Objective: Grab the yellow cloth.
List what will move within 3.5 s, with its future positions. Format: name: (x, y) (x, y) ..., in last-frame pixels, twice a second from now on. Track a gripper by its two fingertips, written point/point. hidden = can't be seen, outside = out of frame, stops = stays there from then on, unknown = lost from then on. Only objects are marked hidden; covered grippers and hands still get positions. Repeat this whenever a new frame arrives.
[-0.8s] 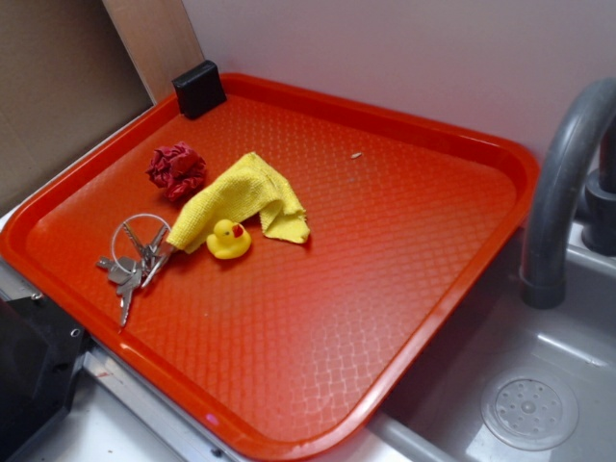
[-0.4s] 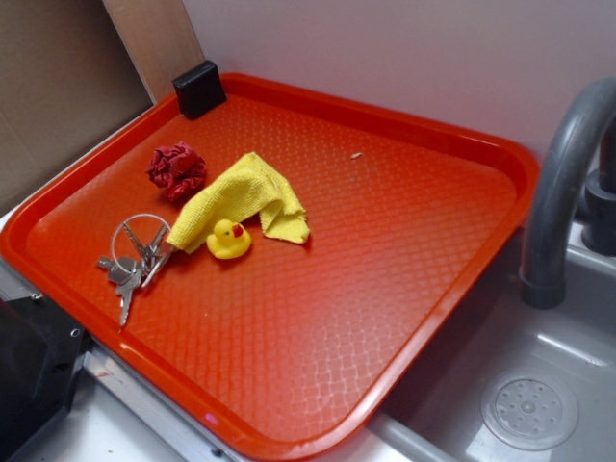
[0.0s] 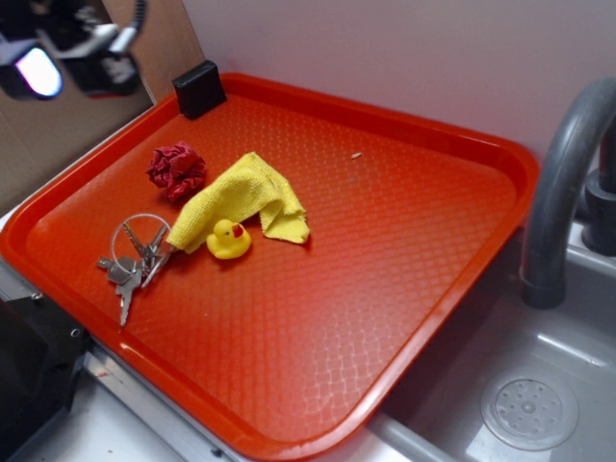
yellow cloth: (242, 200) (242, 200) (242, 200) (242, 200) (245, 201) (236, 174) (179, 40) (169, 2)
yellow rubber duck: (229, 240) (229, 240) (229, 240) (229, 240) (219, 254) (214, 261) stops
black robot gripper: (40, 90)/(104, 88) (125, 173)/(192, 175) (156, 199)/(218, 203) (164, 203)/(222, 209) (184, 210)/(235, 218) (186, 182)/(221, 193) (136, 43)/(165, 54) outside

